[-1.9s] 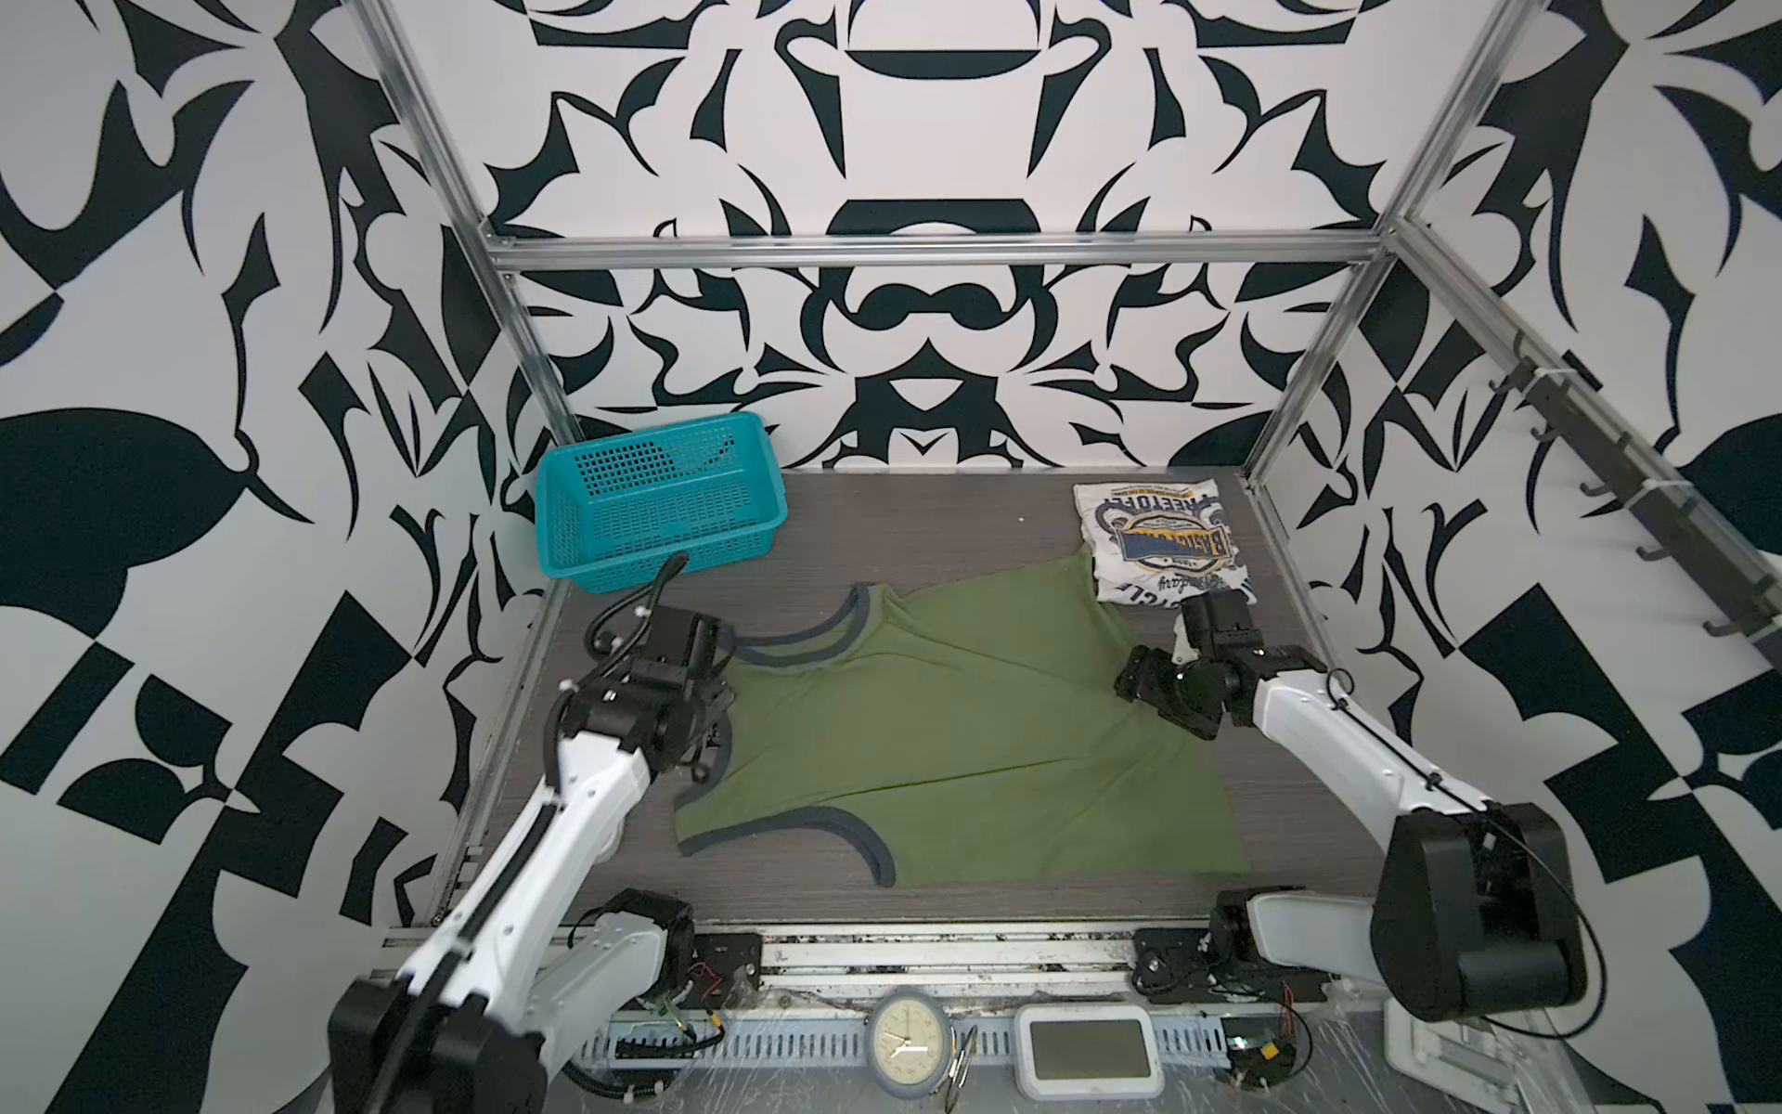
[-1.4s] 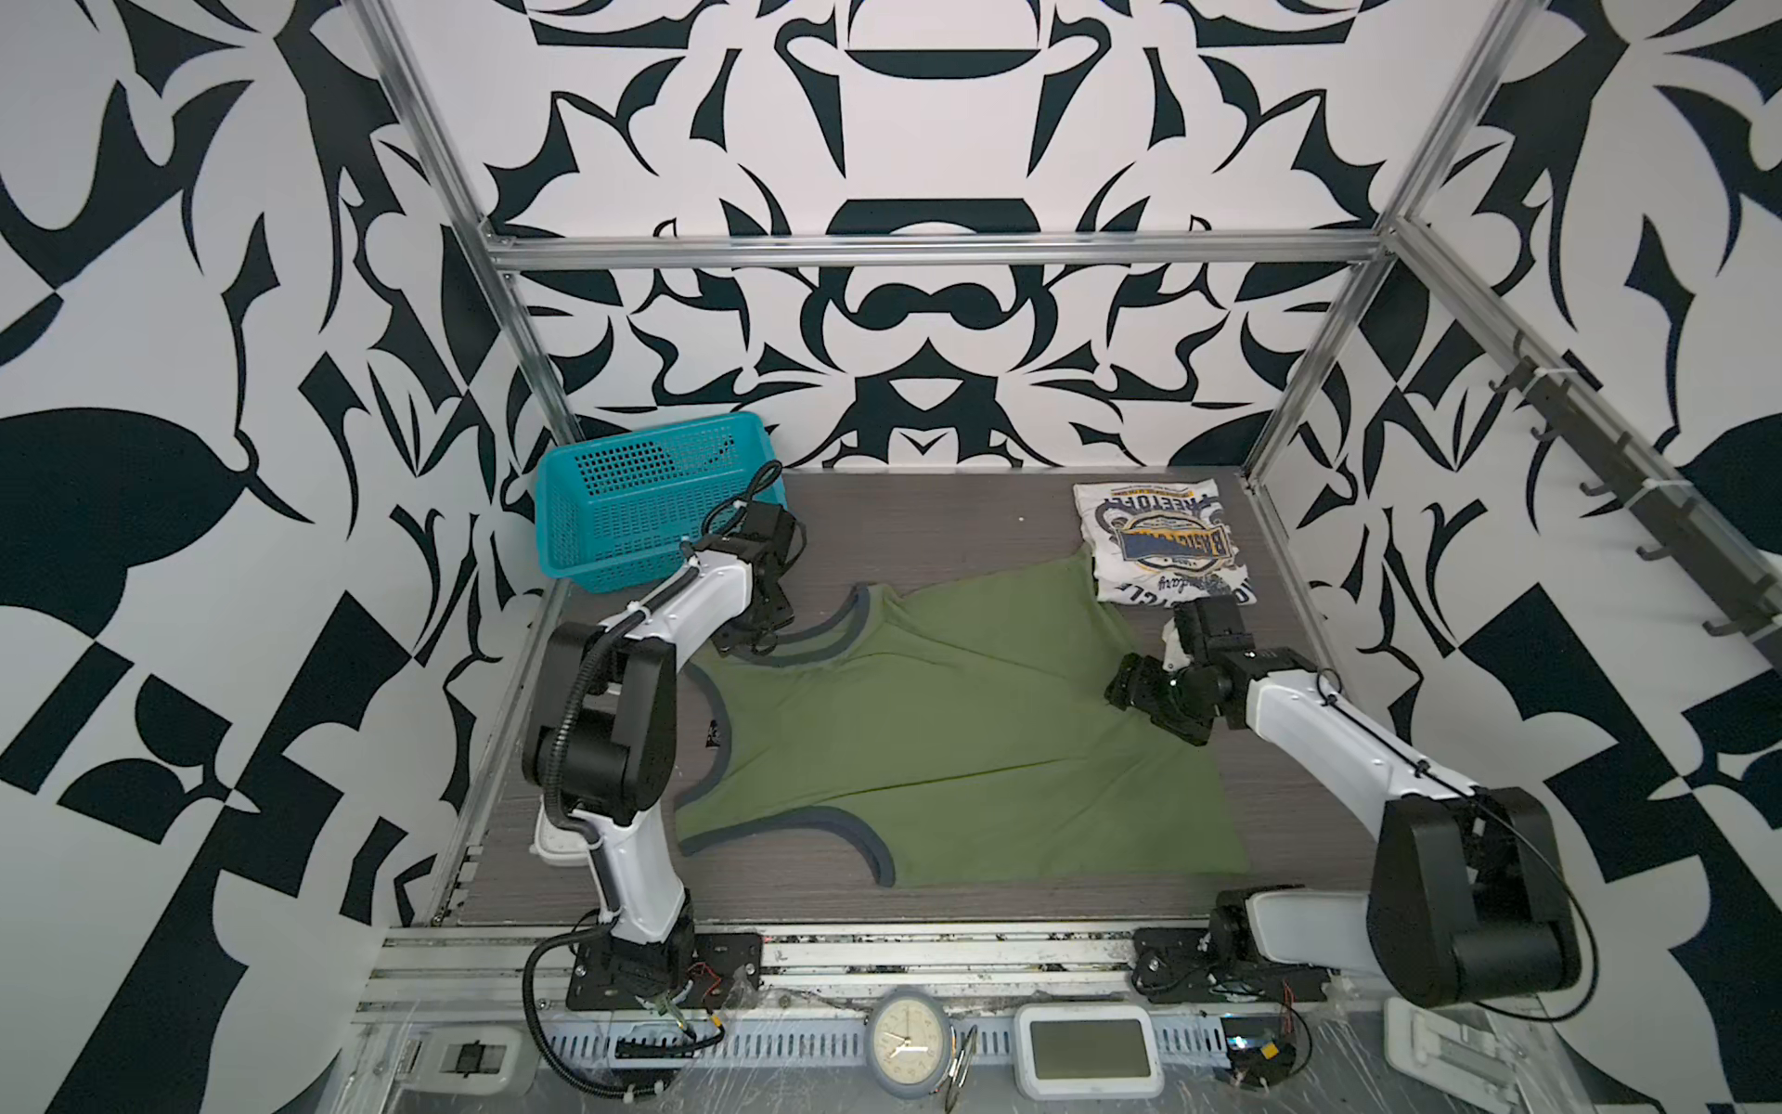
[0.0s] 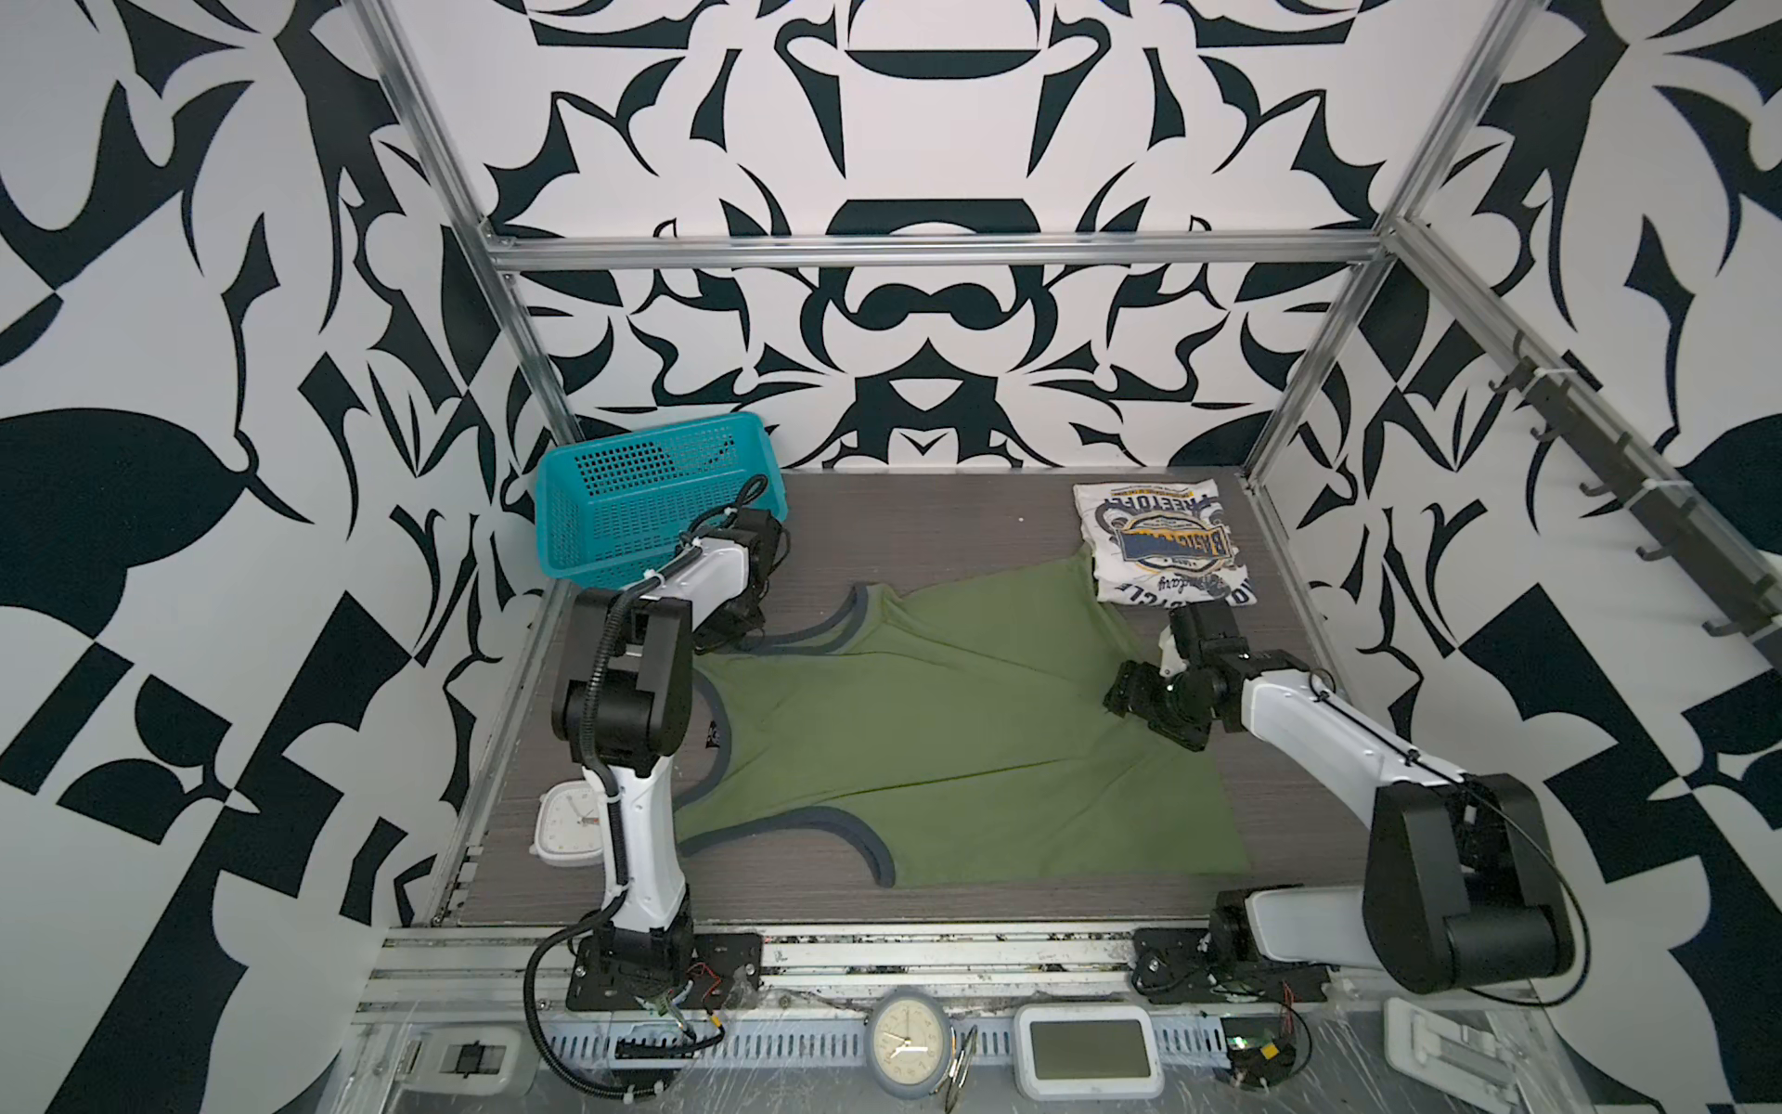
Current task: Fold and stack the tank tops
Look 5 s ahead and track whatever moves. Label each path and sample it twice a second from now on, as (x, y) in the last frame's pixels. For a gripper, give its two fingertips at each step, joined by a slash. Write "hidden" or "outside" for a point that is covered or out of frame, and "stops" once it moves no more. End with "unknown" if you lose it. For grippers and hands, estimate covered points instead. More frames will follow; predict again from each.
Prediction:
green tank top with grey trim: (963, 738) (948, 735) (947, 735) (947, 735) (935, 739) (919, 744) stops
robot's left gripper: (703, 642)/(706, 641) (668, 636)/(671, 634) (675, 623)/(712, 603) (828, 641)/(863, 631) (788, 669)/(824, 655) (797, 600)/(835, 590) (798, 601)/(825, 597) (803, 581)/(807, 580) stops
robot's right gripper: (1105, 702)/(1153, 725) (1108, 710)/(1157, 733) (1107, 681)/(1156, 703) (1074, 676)/(1121, 693) (1051, 701)/(1099, 718) (1052, 668)/(1100, 686) (1056, 625)/(1104, 642) (1057, 591)/(1097, 605) (1046, 568)/(1080, 578) (1054, 570)/(1075, 575) (1060, 570)/(1072, 573)

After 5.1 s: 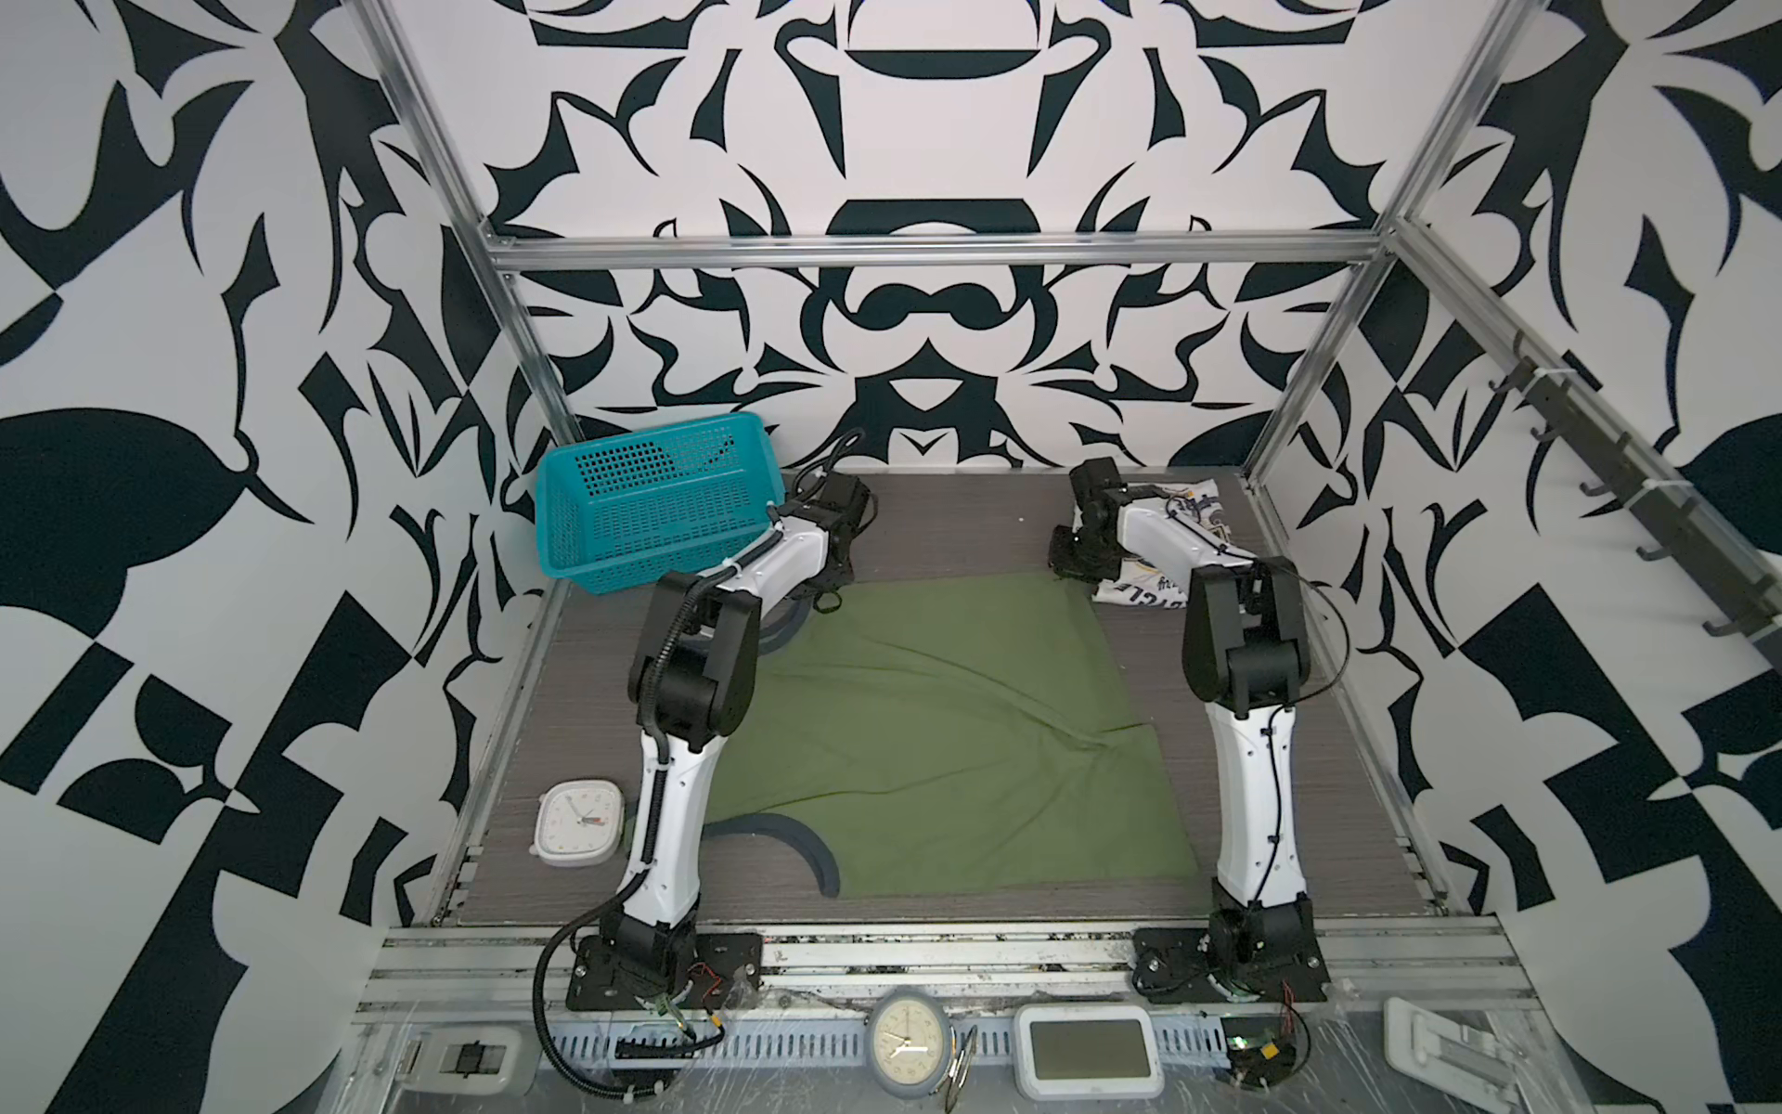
robot's left gripper: (799, 583)/(812, 580) (799, 586)/(814, 582) (800, 573)/(804, 572) (799, 567)/(802, 565) (801, 595)/(805, 594) (802, 689)/(805, 688) (797, 662)/(832, 647) (817, 681)/(849, 670) (836, 681)/(876, 668) (782, 645)/(829, 626) (688, 631)/(722, 604)
robot's right gripper: (1060, 570)/(1072, 573) (1061, 566)/(1072, 568) (1064, 557)/(1073, 559) (1067, 539)/(1075, 541) (1084, 564)/(1092, 567) (1104, 646)/(1114, 649) (1079, 606)/(1114, 618) (1039, 636)/(1071, 645) (1100, 664)/(1129, 679) (1104, 653)/(1137, 667) (1091, 672)/(1124, 683)

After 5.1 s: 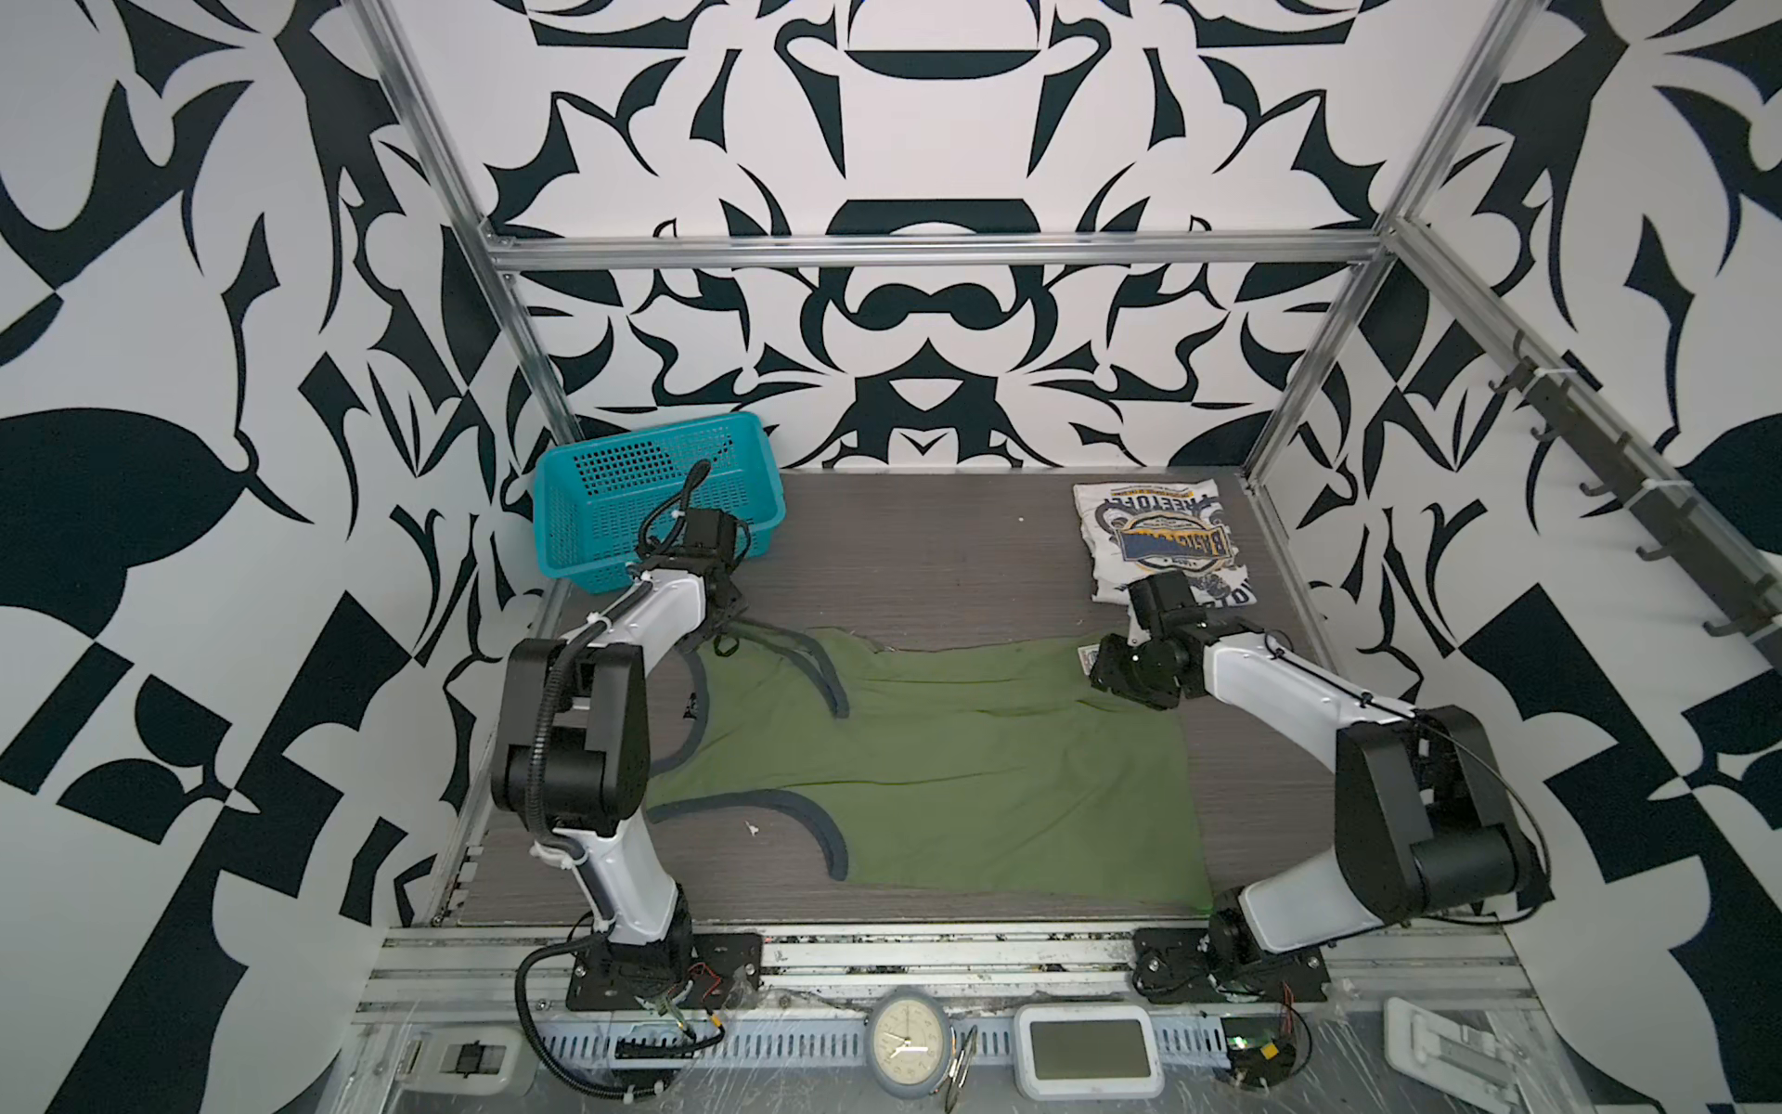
green tank top with grey trim: (944, 766) (944, 766) (944, 766) (944, 766) (944, 766) (942, 761) (936, 746) (930, 730) stops
robot's left gripper: (688, 633)/(719, 608) (689, 626)/(703, 615) (674, 649)/(679, 644) (676, 646)/(696, 627) (687, 641)/(709, 621) (679, 652)/(687, 643) (674, 640)/(677, 636) (652, 638)/(683, 601) (750, 704)/(804, 676) (820, 840)/(873, 825) (832, 861)/(870, 849)
robot's right gripper: (1091, 675)/(1124, 686) (1090, 680)/(1123, 692) (1091, 686)/(1125, 697) (1094, 689)/(1128, 701) (1095, 689)/(1130, 701) (1102, 689)/(1137, 703) (1086, 645)/(1118, 660) (1084, 635)/(1135, 656) (1119, 726)/(1175, 747) (1149, 772)/(1208, 802) (1152, 803)/(1203, 834)

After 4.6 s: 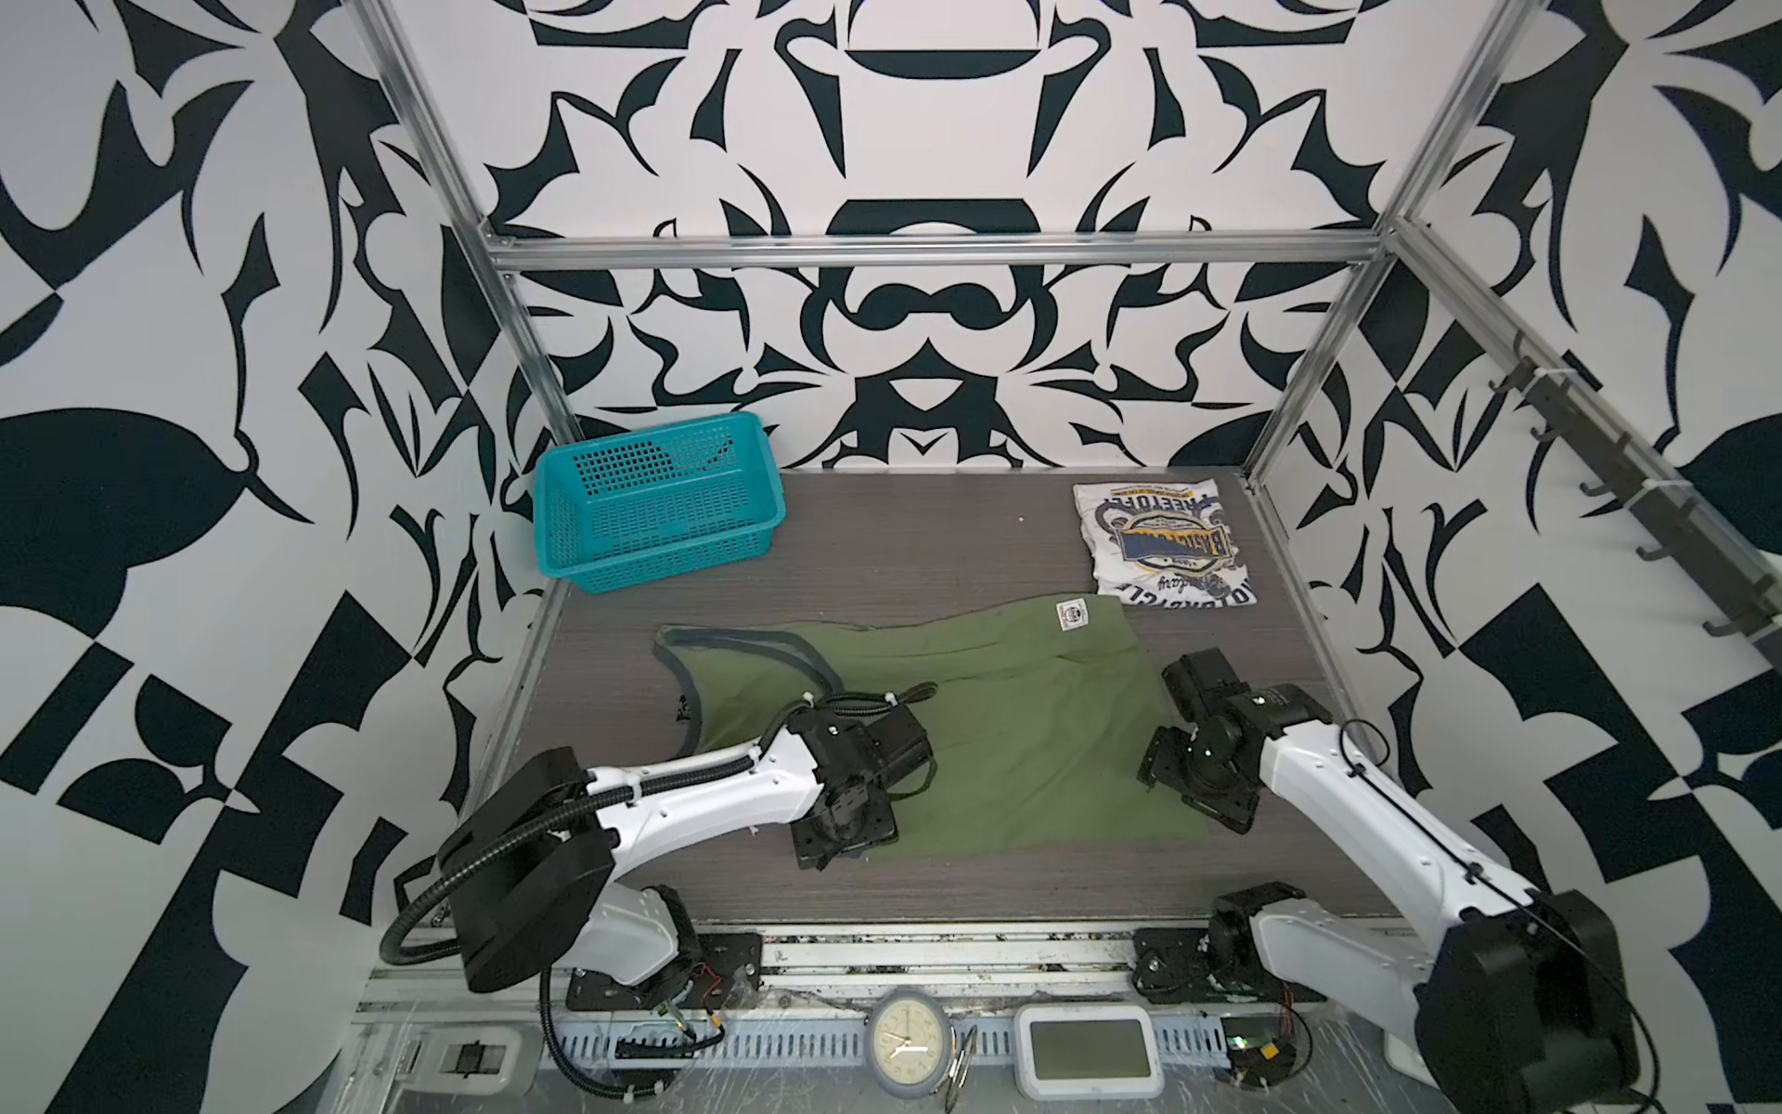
green tank top with grey trim: (930, 730) (930, 730) (930, 730) (932, 725) (933, 722) (933, 724) (930, 730) (918, 717) (905, 698) stops
robot's left gripper: (822, 851)/(874, 836) (836, 860)/(870, 850) (852, 848)/(859, 846) (829, 804)/(834, 802) (824, 798)/(829, 797) (825, 798)/(829, 797) (840, 825)/(845, 823) (859, 810)/(863, 808) (855, 704)/(859, 702) (845, 694)/(863, 686) (850, 674)/(882, 663)
robot's right gripper: (1151, 780)/(1210, 812) (1150, 806)/(1197, 834) (1162, 811)/(1177, 820) (1148, 825)/(1175, 842) (1135, 848)/(1165, 867) (1138, 860)/(1161, 876) (1162, 841)/(1163, 842) (1156, 735)/(1157, 736) (1134, 670)/(1135, 671) (1119, 652)/(1140, 662) (1108, 637)/(1141, 648)

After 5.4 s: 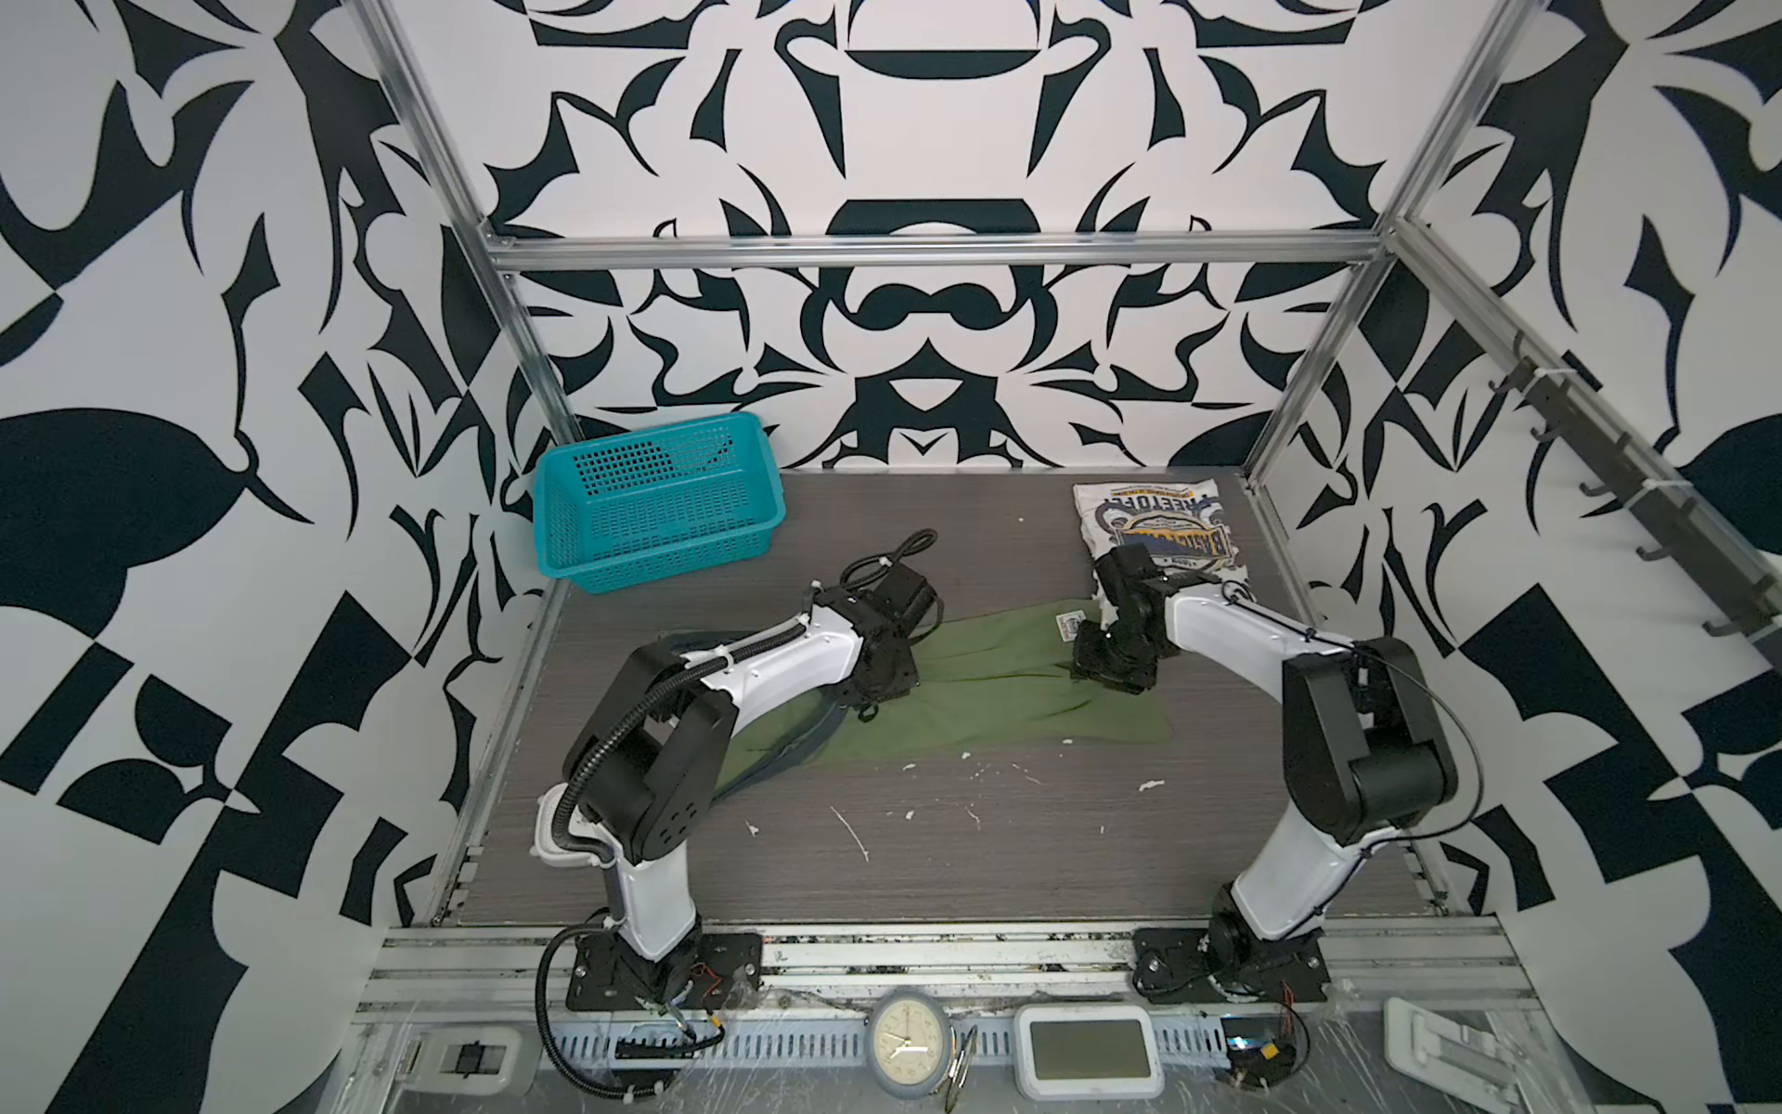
robot's left gripper: (871, 692)/(890, 686) (836, 688)/(848, 682) (813, 683)/(852, 666) (693, 800)/(733, 769) (693, 867)/(723, 826) (710, 833)/(729, 805) (706, 780)/(707, 778) (692, 737)/(694, 735) (671, 774)/(712, 725) (732, 763)/(781, 714) (758, 742)/(798, 711)
robot's right gripper: (1074, 673)/(1104, 682) (1077, 650)/(1104, 658) (1033, 648)/(1072, 654) (1047, 668)/(1080, 680) (1058, 666)/(1091, 680) (1058, 666)/(1090, 680) (1059, 666)/(1090, 680) (1059, 666)/(1090, 679) (1058, 667)/(1098, 684) (1054, 633)/(1099, 645) (1056, 651)/(1095, 659)

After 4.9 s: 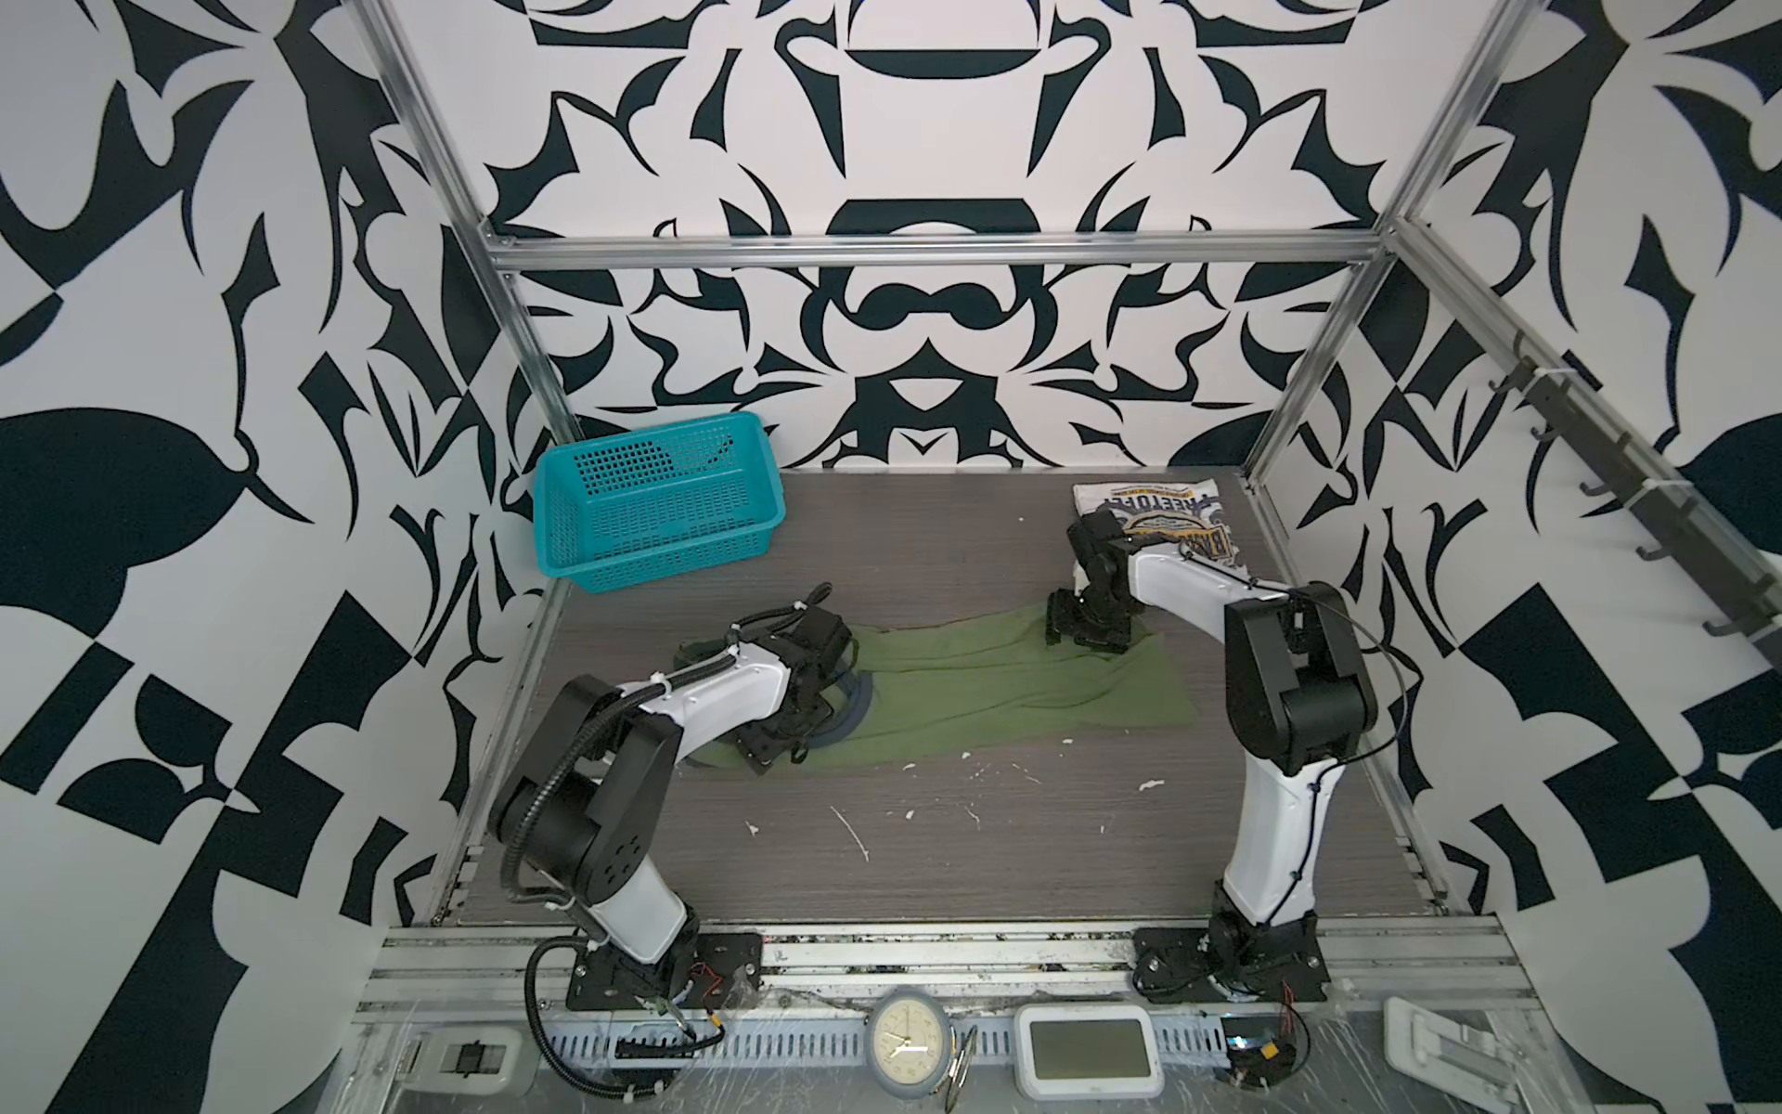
green tank top with grey trim: (916, 691) (967, 712) (980, 710) (947, 716) (947, 716) (942, 695) (939, 677) stops
robot's left gripper: (758, 755)/(800, 722) (788, 676)/(829, 654) (861, 568)/(901, 557) (840, 546)/(886, 537) (880, 676)/(927, 667) (896, 619)/(938, 607) (887, 610)/(943, 598) (845, 799)/(911, 786) (867, 871)/(920, 857) (898, 865)/(906, 863) (877, 801)/(878, 801)
robot's right gripper: (1050, 639)/(1092, 647) (1062, 736)/(1104, 744) (1004, 781)/(1046, 791) (989, 779)/(1035, 784) (1012, 811)/(1055, 812) (993, 818)/(1035, 824) (969, 834)/(1011, 835) (1054, 788)/(1090, 796) (1056, 816)/(1087, 822) (1057, 824)/(1059, 824) (1041, 793)/(1042, 793)

